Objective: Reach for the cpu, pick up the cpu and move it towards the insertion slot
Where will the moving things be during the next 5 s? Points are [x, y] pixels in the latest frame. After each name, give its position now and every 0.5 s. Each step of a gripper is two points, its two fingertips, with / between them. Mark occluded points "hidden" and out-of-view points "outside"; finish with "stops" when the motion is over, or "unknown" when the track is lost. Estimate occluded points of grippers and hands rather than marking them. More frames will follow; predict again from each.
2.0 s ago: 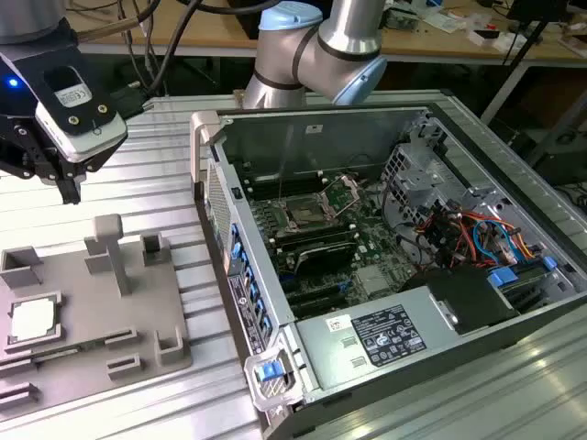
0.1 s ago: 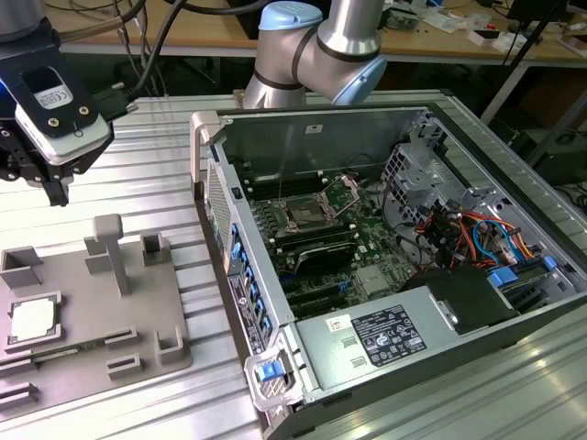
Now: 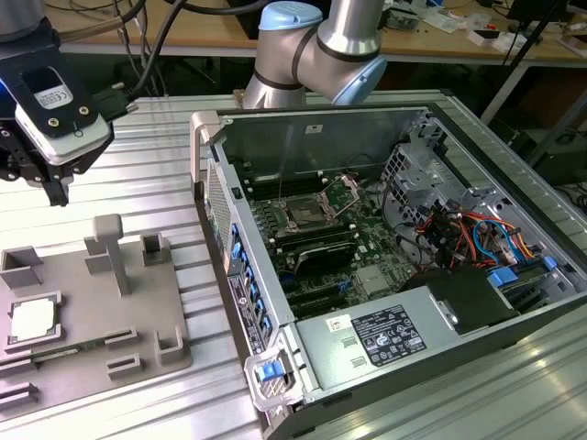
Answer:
gripper: [58, 209]/[57, 209] [54, 210]/[53, 210] [53, 210]/[52, 210] [52, 210]/[51, 210] [49, 211]/[48, 211] [46, 211]/[45, 212] [43, 212]/[43, 212] [41, 212]/[40, 212] [38, 213]/[37, 213] [24, 216]/[23, 216] [8, 224]/[7, 224]

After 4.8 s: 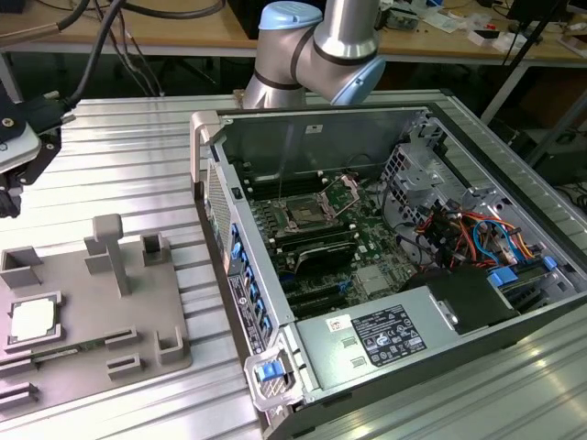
gripper: [13, 220]/[12, 220] outside outside outside [8, 261]/outside [21, 269]/outside [28, 272]/outside [28, 272]/outside [27, 278]/outside [28, 286]/outside [32, 291]/outside

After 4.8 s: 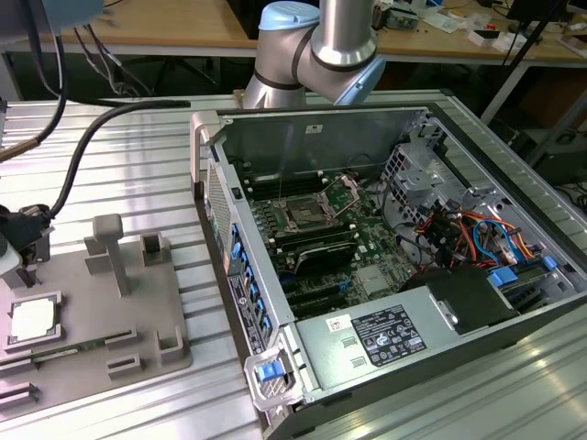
gripper: [30, 289]/outside [34, 293]/outside [34, 293]/outside [34, 294]/outside [34, 294]/outside [36, 296]/outside [41, 301]/outside [49, 306]/outside [53, 310]/[2, 322] [56, 313]/[6, 326] [60, 317]/[11, 330]

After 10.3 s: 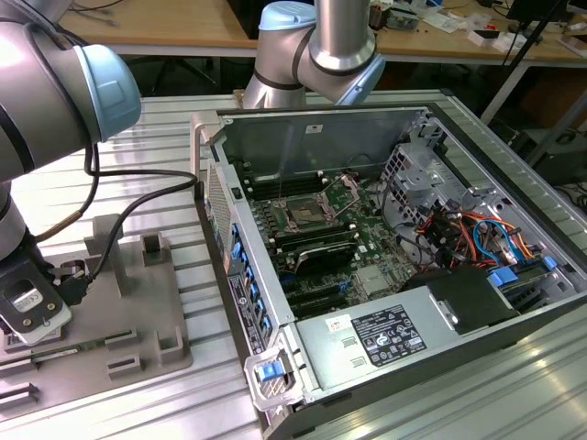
gripper: [66, 323]/[14, 336] [61, 325]/[19, 335] [61, 325]/[20, 335] [60, 324]/[18, 334] [58, 321]/[16, 332] [58, 321]/[16, 332] [58, 320]/[15, 331] [58, 320]/[15, 331] [57, 320]/[14, 330] [55, 317]/[11, 327] [52, 312]/[7, 323]

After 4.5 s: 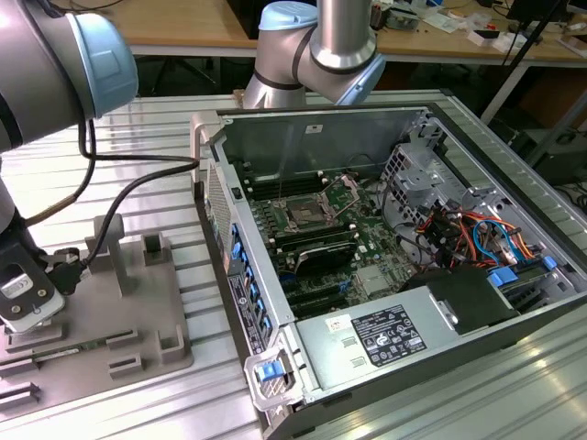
silver square CPU: [26, 312] [23, 309] [21, 306] [19, 303] [17, 301] [16, 299] [15, 297] [13, 294] [11, 291] [8, 288] [6, 284]
gripper: [55, 317]/[11, 327] [52, 312]/[7, 323] [50, 310]/[5, 321] [48, 307]/[2, 318] [46, 305]/outside [45, 303]/outside [43, 301]/outside [40, 297]/outside [38, 294]/outside [35, 291]/outside [34, 288]/outside

